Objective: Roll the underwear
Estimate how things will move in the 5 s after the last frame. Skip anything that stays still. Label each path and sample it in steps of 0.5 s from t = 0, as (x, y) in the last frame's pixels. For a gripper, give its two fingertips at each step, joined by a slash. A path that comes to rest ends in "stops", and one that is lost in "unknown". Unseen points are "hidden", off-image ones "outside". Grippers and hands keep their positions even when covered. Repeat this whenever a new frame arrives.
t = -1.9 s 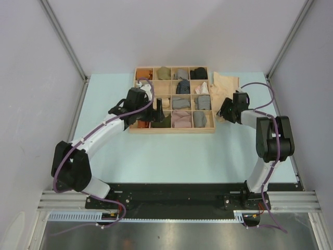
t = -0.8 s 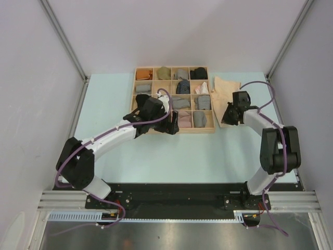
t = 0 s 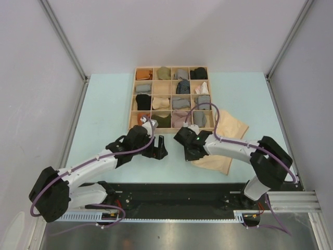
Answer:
peach underwear: (222, 145) (212, 154) (212, 154) (212, 153) (212, 151) (212, 150) (209, 150) (202, 155) (196, 158) (198, 159) (203, 158)
robot's left gripper: (153, 149)/(167, 153) (157, 154)/(169, 159) (171, 169)/(181, 173) (180, 171)/(180, 171) (176, 159)/(176, 159) (176, 158)/(176, 158) (176, 158)/(176, 158) (163, 159)/(163, 159) (152, 159)/(152, 159) (176, 143)/(176, 143) (203, 142)/(203, 142)
robot's right gripper: (190, 159)/(190, 159) (176, 163)/(188, 162) (200, 168)/(213, 169) (203, 174)/(216, 175) (196, 181)/(207, 179) (199, 181)/(205, 179) (202, 181)/(202, 181) (181, 184)/(181, 184) (173, 183)/(173, 183) (195, 167)/(195, 167) (214, 168)/(214, 168)

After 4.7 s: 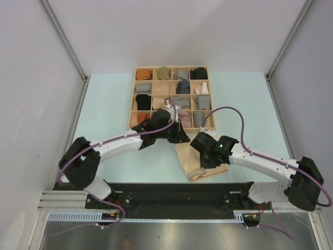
robot's left gripper: (190, 141)/(190, 141) (206, 142)/(206, 142) (208, 141)/(208, 141) (211, 141)/(211, 141) (210, 142)/(210, 142) (210, 141)/(210, 141) (206, 138)/(213, 139) (174, 147)/(185, 150) (160, 162)/(170, 162) (170, 162)/(179, 162) (183, 172)/(191, 173)
robot's right gripper: (205, 167)/(205, 167) (217, 167)/(217, 167) (220, 166)/(220, 166) (225, 164)/(225, 164) (227, 165)/(228, 165) (220, 166)/(230, 168) (220, 167)/(222, 167) (207, 173)/(208, 173) (193, 177)/(194, 177) (207, 176)/(208, 176) (217, 180)/(217, 180)

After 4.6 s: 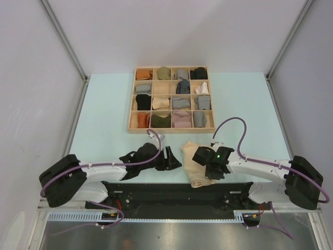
peach underwear: (200, 164) (203, 165) (204, 165) (205, 165) (205, 166) (205, 166) (200, 161) (196, 156) stops
robot's left gripper: (173, 165)/(181, 164) (187, 175)/(195, 175) (192, 180)/(200, 178) (192, 184)/(198, 183) (196, 183)/(201, 181) (199, 182)/(199, 182) (189, 171)/(189, 171) (182, 169)/(182, 169) (182, 170)/(182, 170) (182, 170)/(182, 170) (176, 169)/(181, 170)
robot's right gripper: (212, 177)/(212, 177) (218, 180)/(218, 180) (217, 179)/(218, 179) (217, 179)/(218, 179) (218, 179)/(218, 179) (217, 179)/(218, 179) (209, 173)/(215, 174) (200, 167)/(212, 169) (202, 174)/(211, 175) (205, 176)/(208, 177) (206, 177)/(207, 177)

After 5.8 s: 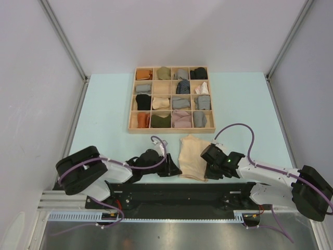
robot's left gripper: (178, 172)/(182, 172) (184, 174)/(184, 174) (183, 174)/(183, 174) (185, 175)/(185, 175) (185, 175)/(185, 175) (185, 175)/(185, 175) (185, 174)/(185, 174) stops
robot's right gripper: (206, 177)/(207, 177) (206, 177)/(207, 177) (209, 178)/(209, 178) (208, 179)/(214, 180) (210, 180)/(213, 181) (210, 180)/(210, 180) (206, 175)/(206, 175) (198, 172)/(198, 172) (191, 170)/(191, 170) (185, 170)/(185, 170) (185, 170)/(187, 170)

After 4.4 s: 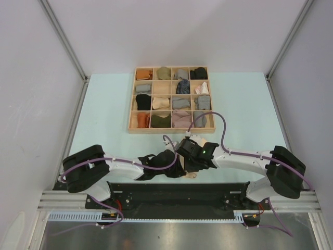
robot's left gripper: (185, 173)/(185, 173) (183, 173)/(183, 173) (183, 173)/(183, 173) (183, 173)/(183, 173) (183, 173)/(183, 173) (183, 173)/(183, 173) (183, 173)/(183, 173) (171, 170)/(177, 170) (172, 170)/(183, 170) (178, 170)/(186, 170) (183, 172)/(183, 172)
robot's right gripper: (187, 170)/(187, 170) (186, 170)/(186, 170) (180, 168)/(191, 167) (197, 161)/(207, 162) (197, 168)/(207, 170) (192, 169)/(201, 171) (189, 171)/(192, 171) (189, 171)/(189, 171) (189, 171)/(189, 171) (188, 171)/(188, 171) (189, 169)/(196, 169)

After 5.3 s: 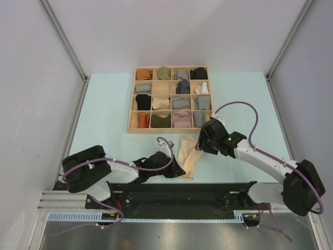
peach underwear: (190, 156) (191, 156) (191, 157) (191, 157) (190, 158) (187, 158) (185, 159) (184, 159) (181, 160) (178, 162) (175, 163)
robot's left gripper: (184, 173)/(184, 173) (186, 173)/(186, 173) (187, 174)/(187, 174) (187, 174)/(187, 174) (187, 174)/(187, 174) (184, 174)/(184, 174) (180, 175)/(180, 175) (178, 176)/(178, 176) (175, 177)/(175, 177) (170, 177)/(170, 177) (168, 178)/(168, 178)
robot's right gripper: (196, 148)/(205, 150) (196, 145)/(203, 147) (195, 147)/(201, 148) (198, 151)/(198, 151) (191, 142)/(191, 142) (183, 143)/(183, 143) (180, 145)/(180, 145) (173, 141)/(181, 140) (174, 135)/(182, 133) (173, 174)/(181, 164) (164, 190)/(170, 177)

